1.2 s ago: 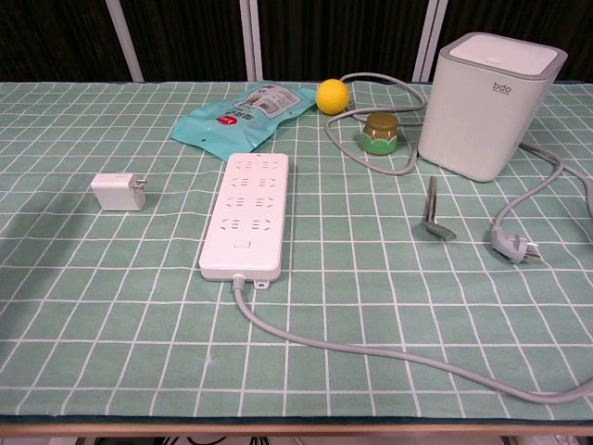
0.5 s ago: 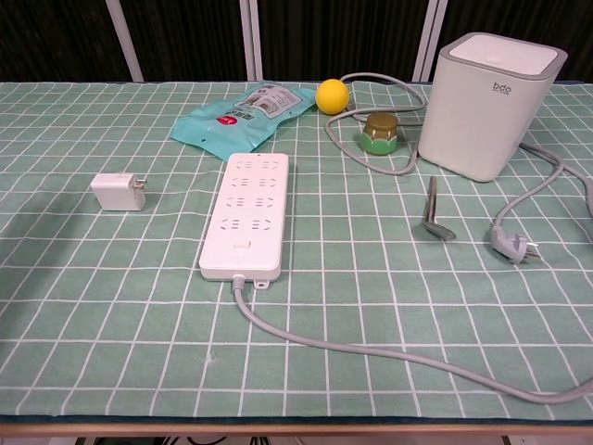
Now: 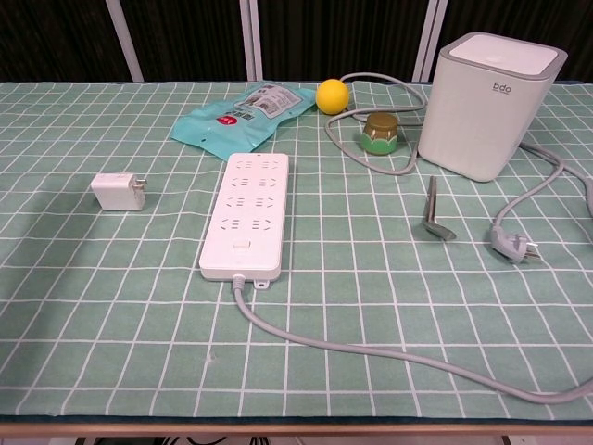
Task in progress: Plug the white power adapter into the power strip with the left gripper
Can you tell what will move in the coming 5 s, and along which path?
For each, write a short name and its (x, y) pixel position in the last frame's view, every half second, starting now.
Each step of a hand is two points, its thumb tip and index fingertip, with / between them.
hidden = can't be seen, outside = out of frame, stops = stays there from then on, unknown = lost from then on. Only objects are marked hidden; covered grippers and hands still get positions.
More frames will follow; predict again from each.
white power adapter: (119, 191) (119, 191) (119, 191) (129, 189) (139, 187) (148, 189) (154, 190) (154, 190) (154, 191) (156, 193) (163, 169)
left robot hand: outside (38, 200)/(61, 167) (61, 210)/(81, 180) (87, 208)/(106, 179) (100, 205)/(120, 174) (105, 202)/(125, 167) (112, 200)/(134, 154) (129, 201)/(151, 155) (149, 201)/(165, 176) (158, 199)/(166, 182) (167, 176)/(173, 156)

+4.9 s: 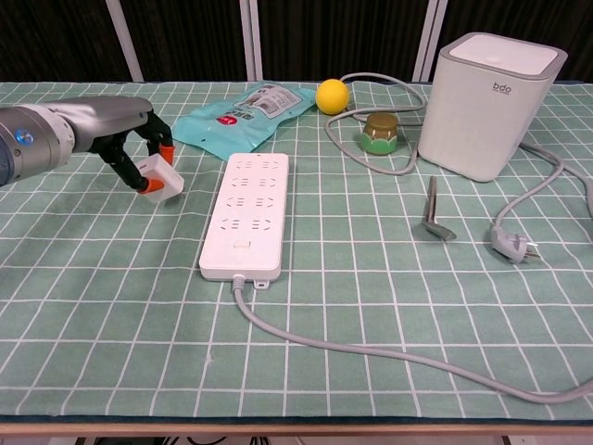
white power adapter: (159, 178) (179, 132) (208, 144) (220, 146) (222, 148) (229, 153) (234, 156) (233, 160) (232, 165) stops
left robot hand: (163, 184)/(169, 165) (181, 140)/(192, 121) (215, 151)/(226, 134) (227, 155)/(239, 138) (229, 156)/(241, 140) (237, 163)/(248, 145) (243, 165)/(254, 147) (241, 170)/(253, 152) (239, 175)/(251, 158) (238, 179)/(248, 163) (241, 182)/(251, 165)

